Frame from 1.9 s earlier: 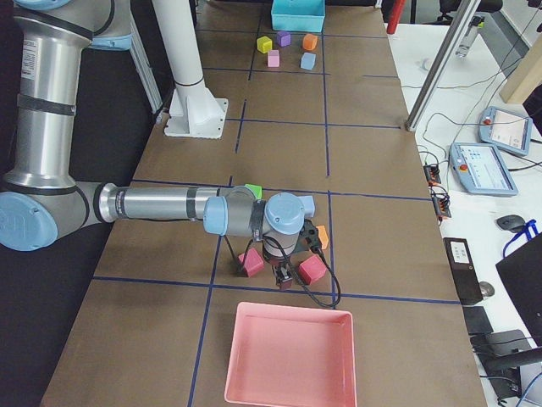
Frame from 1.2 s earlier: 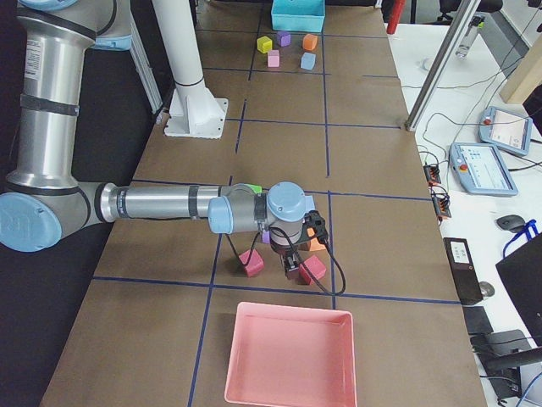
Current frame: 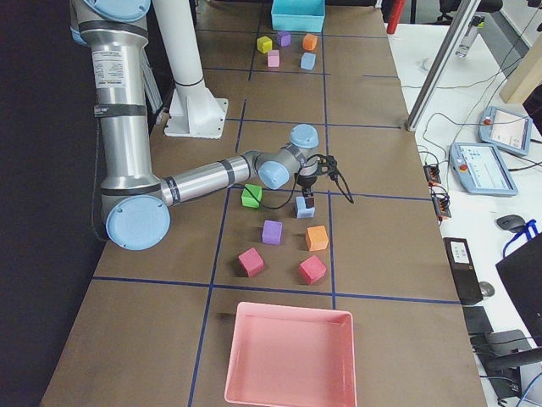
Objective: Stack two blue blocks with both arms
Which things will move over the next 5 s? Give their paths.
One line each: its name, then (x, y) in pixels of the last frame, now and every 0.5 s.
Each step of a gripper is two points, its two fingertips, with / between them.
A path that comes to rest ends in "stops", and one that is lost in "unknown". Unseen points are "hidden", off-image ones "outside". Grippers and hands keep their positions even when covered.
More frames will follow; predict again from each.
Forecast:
light blue block: (305, 207) (305, 207) (305, 205) (310, 166) (311, 137) (307, 125) (305, 119) stops
robot's right gripper: (304, 190)/(308, 209) (300, 198)/(304, 217) (299, 201)/(303, 217) (309, 172)/(311, 182) (308, 125)/(307, 133) (304, 113)/(302, 121) (304, 107)/(302, 120) (314, 97)/(313, 110) (322, 124)/(327, 139) (308, 180)/(320, 199) (268, 239)/(281, 265)

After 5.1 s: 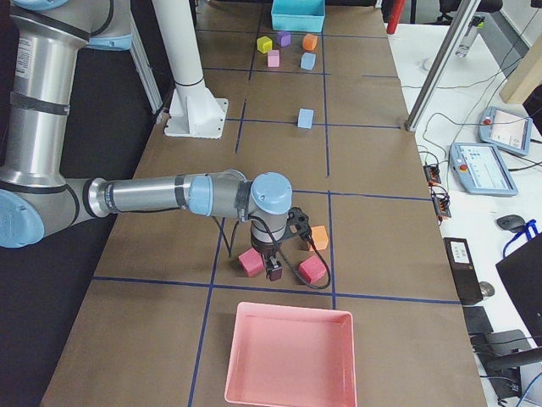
light blue block: (308, 61) (308, 61) (308, 61) (308, 61) (308, 61) (308, 61) (312, 61) (315, 66) (312, 81) (309, 96) (306, 107)
robot's left gripper: outside (315, 6)/(311, 11) (310, 30)/(305, 36) (310, 47)/(305, 55) (310, 54)/(304, 62) (311, 59)/(306, 66) (312, 61)/(309, 66) (318, 66)/(316, 71) (316, 93)/(315, 99) (309, 105)/(308, 112) (306, 108)/(305, 115)

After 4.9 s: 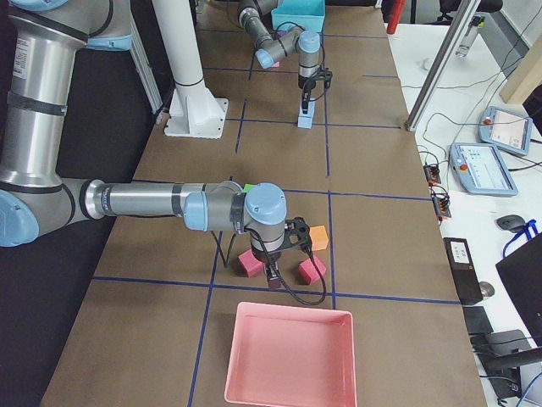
robot's left gripper: (307, 107)/(305, 114) (306, 107)/(304, 115) (308, 98)/(305, 110) (313, 75)/(309, 87) (320, 34)/(314, 42) outside/(309, 3) outside outside stops

